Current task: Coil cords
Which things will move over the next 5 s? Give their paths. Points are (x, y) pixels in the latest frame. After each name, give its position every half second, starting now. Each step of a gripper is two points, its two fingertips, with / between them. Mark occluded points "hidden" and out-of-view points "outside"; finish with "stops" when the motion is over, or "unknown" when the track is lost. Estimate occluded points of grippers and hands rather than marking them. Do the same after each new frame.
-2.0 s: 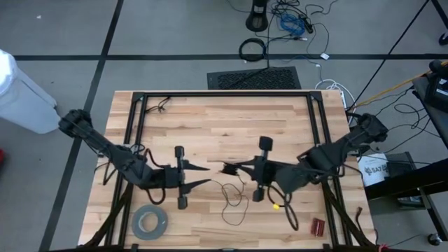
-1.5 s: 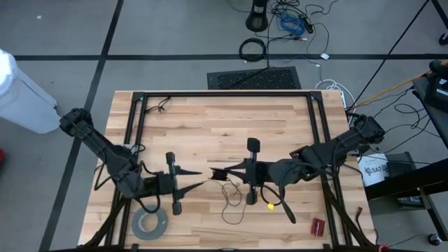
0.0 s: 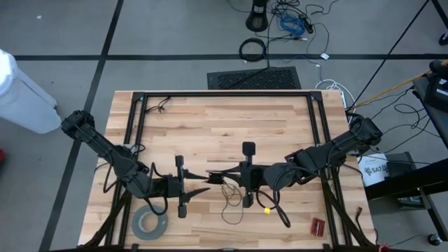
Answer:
black wire spool: (216, 178) (216, 178) (214, 180) (209, 185) (205, 190) (201, 194) stops
robot's left gripper: (210, 179)/(210, 188) (211, 178)/(211, 185) (211, 181)/(211, 181) (210, 182)/(210, 183) (197, 187)/(197, 187) (194, 195)/(194, 195) stops
robot's right gripper: (221, 172)/(221, 172) (221, 172)/(221, 172) (222, 173)/(222, 173) (229, 173)/(230, 167) (244, 202)/(244, 195) (235, 205)/(235, 195) (232, 206)/(231, 194) (230, 206)/(228, 194) (231, 207)/(228, 196) stops

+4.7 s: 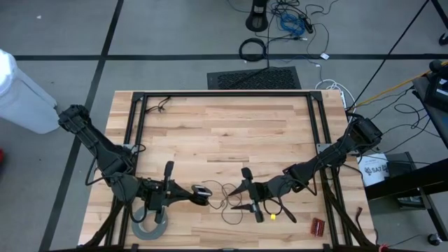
black wire spool: (200, 195) (200, 195) (199, 195) (198, 202) (192, 229) (196, 236) (198, 239) (200, 235) (199, 237) (201, 235) (205, 229)
thin black wire: (225, 200) (225, 200) (225, 200) (224, 201) (220, 201) (218, 201) (218, 202) (218, 202) (218, 209) stops
robot's left gripper: (193, 197)/(193, 197) (193, 197)/(193, 197) (193, 196)/(193, 196) (192, 200)/(192, 200) (186, 228)/(186, 228) (190, 234)/(190, 234) (192, 237)/(192, 237) (193, 233)/(193, 233) (192, 236)/(192, 236) (194, 234)/(194, 234) (199, 226)/(199, 227)
robot's right gripper: (231, 208)/(228, 196) (227, 209)/(224, 197) (221, 209)/(219, 201) (221, 205)/(221, 205) (214, 196)/(214, 196) (211, 195)/(211, 195) (211, 196)/(211, 196) (213, 199)/(213, 199) (226, 212)/(224, 205) (225, 234)/(219, 225) (223, 239)/(218, 231)

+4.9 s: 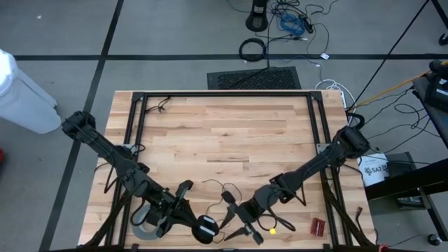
black wire spool: (205, 230) (202, 228) (198, 236) (195, 245) (196, 245) (198, 246) (204, 243) (205, 243) (206, 241) (211, 238) (220, 226)
thin black wire: (221, 210) (221, 210) (219, 208) (217, 205) (216, 205) (215, 205) (216, 205) (217, 205) (216, 204) (216, 203) (219, 200)
robot's left gripper: (199, 228)/(199, 228) (196, 226)/(196, 226) (190, 233)/(190, 233) (188, 244)/(188, 244) (189, 244)/(189, 244) (187, 245)/(187, 245) (197, 241)/(197, 241) (198, 240)/(198, 240) (200, 238)/(200, 238) (205, 233)/(205, 234) (211, 225)/(211, 225)
robot's right gripper: (223, 239)/(218, 230) (221, 236)/(221, 235) (217, 220)/(217, 220) (210, 209)/(210, 209) (205, 213)/(205, 213) (203, 208)/(203, 208) (205, 207)/(205, 207) (209, 204)/(209, 204) (207, 203)/(207, 203) (207, 205)/(207, 205) (211, 207)/(211, 207)

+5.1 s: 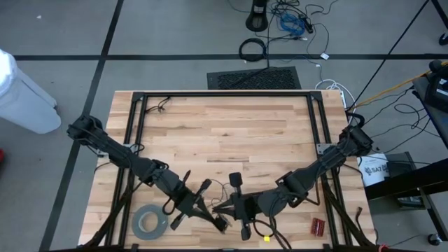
black wire spool: (221, 223) (218, 204) (218, 195) (215, 193) (213, 193) (211, 196) (211, 197) (213, 198) (217, 199) (222, 203) (228, 209)
robot's left gripper: (213, 221)/(213, 222) (212, 204)/(211, 204) (212, 196)/(212, 196) (206, 196)/(206, 196) (205, 195)/(205, 195) (204, 197)/(203, 197) (203, 198)/(203, 198) (204, 198)/(204, 198) (204, 197)/(203, 202) (205, 202)/(202, 217) (227, 201)/(228, 216)
robot's right gripper: (212, 208)/(212, 208) (221, 202)/(221, 202) (224, 201)/(224, 201) (226, 203)/(225, 202) (231, 201)/(231, 198) (226, 195)/(226, 191) (220, 196)/(222, 183) (216, 195)/(216, 190) (217, 193)/(217, 193) (229, 196)/(229, 196) (235, 202)/(235, 202)

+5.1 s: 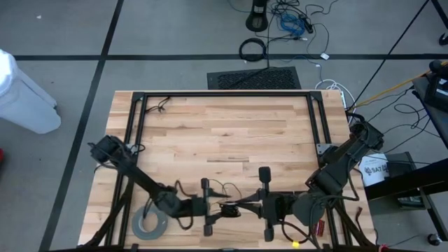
black wire spool: (229, 210) (230, 210) (230, 211) (230, 210) (230, 209) (230, 207) (226, 196) (221, 184) (217, 173) (211, 168) (209, 167)
thin black wire: (224, 195) (224, 195) (225, 195) (224, 194) (222, 193) (219, 191) (218, 192) (216, 191) (215, 190) (216, 188) (218, 188)
robot's left gripper: (231, 198)/(232, 213) (239, 201)/(239, 215) (240, 205)/(240, 212) (234, 206)/(234, 206) (207, 194)/(207, 195) (199, 190)/(199, 190) (198, 191)/(198, 192) (201, 186)/(201, 186) (207, 183)/(207, 183) (218, 181)/(218, 182) (221, 181)/(221, 181)
robot's right gripper: (235, 203)/(235, 203) (236, 204)/(236, 204) (236, 204)/(236, 204) (236, 203)/(236, 203) (237, 203)/(237, 203) (238, 202)/(238, 202) (233, 192)/(233, 192) (231, 185)/(231, 185) (223, 168)/(223, 168) (218, 163)/(218, 163) (217, 164)/(217, 164)

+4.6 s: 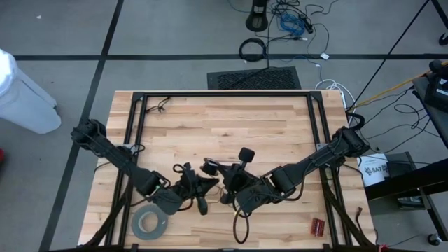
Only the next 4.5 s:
black wire spool: (210, 167) (209, 167) (211, 174) (213, 181) (222, 193) (229, 200) (228, 203) stops
thin black wire: (216, 188) (218, 188) (221, 191) (224, 195) (233, 204) (237, 206) (237, 211) stops
robot's left gripper: (219, 180)/(219, 180) (221, 181)/(221, 182) (222, 179)/(222, 179) (223, 182)/(226, 189) (221, 201)/(222, 211) (229, 206)/(229, 216) (236, 207)/(236, 220) (241, 202)/(239, 222) (244, 201)/(243, 220) (245, 200)/(245, 216)
robot's right gripper: (217, 164)/(217, 164) (217, 164)/(217, 164) (217, 169)/(217, 169) (218, 176)/(218, 176) (229, 185)/(229, 185) (237, 194)/(237, 194) (234, 198)/(234, 198) stops

